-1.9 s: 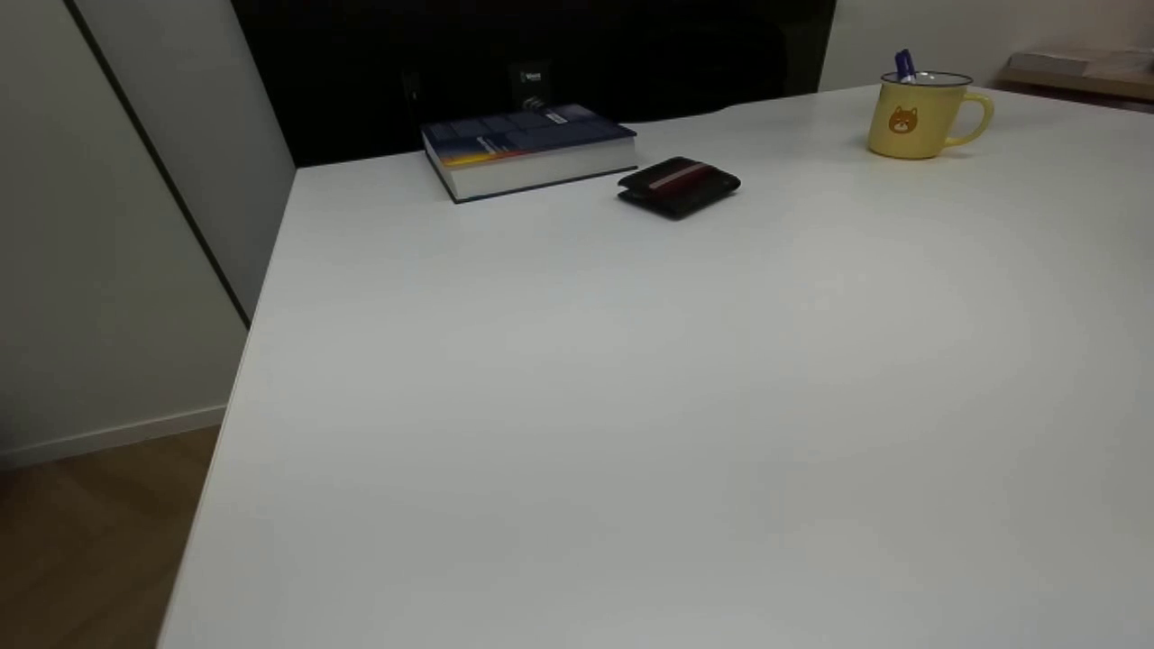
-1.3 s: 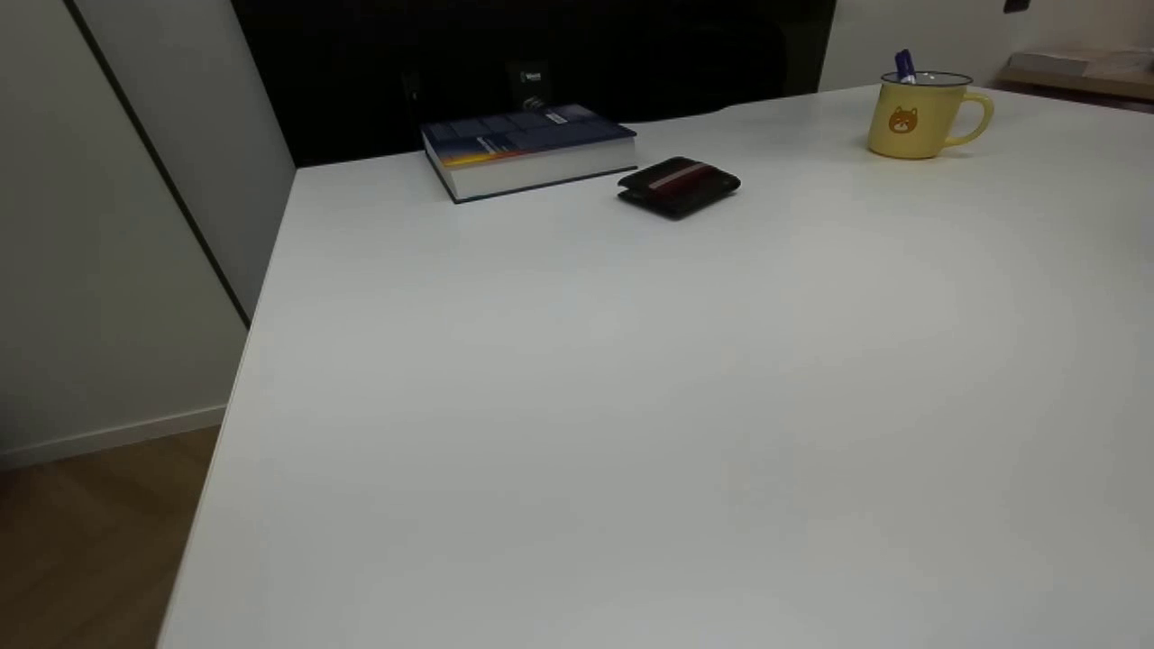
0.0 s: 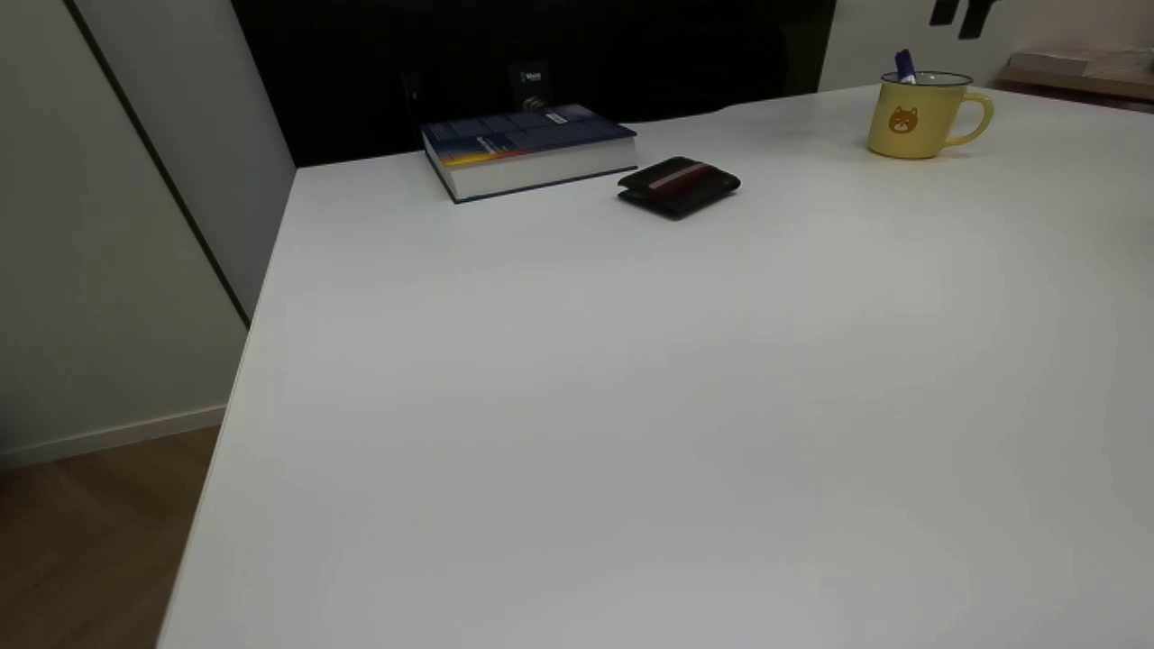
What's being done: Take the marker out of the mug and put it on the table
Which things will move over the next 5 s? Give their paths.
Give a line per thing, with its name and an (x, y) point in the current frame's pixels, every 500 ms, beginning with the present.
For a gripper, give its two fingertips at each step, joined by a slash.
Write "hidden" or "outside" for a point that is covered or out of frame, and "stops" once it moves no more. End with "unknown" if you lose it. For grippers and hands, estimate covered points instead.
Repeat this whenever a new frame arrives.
black robot gripper: (939, 23)/(968, 38) (908, 52)/(938, 60) (896, 69)/(926, 70) (894, 74)/(923, 71) (893, 74)/(922, 69) (894, 74)/(925, 69) (897, 74)/(930, 66) (895, 74)/(929, 64) (893, 75)/(926, 63) stops

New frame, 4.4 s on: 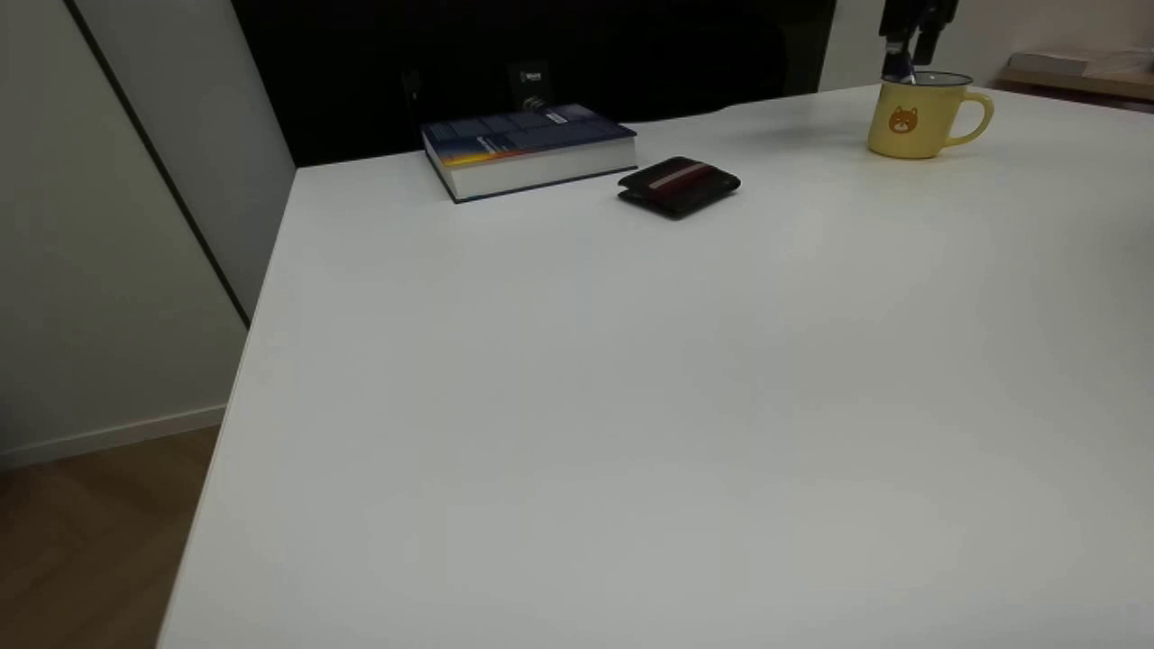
white marker with blue cap: (916, 99) (927, 98) (938, 97) (936, 91) (931, 84) (910, 43) (898, 5) (903, 39) (911, 84) (918, 127) (918, 144)
black robot gripper: (891, 76)/(921, 63) (898, 72)/(920, 61) (906, 69)/(918, 60) (901, 60)/(912, 52) (895, 50)/(906, 43) (876, 7)/(888, 3) outside outside outside (868, 103)/(883, 92) (846, 104)/(868, 93)

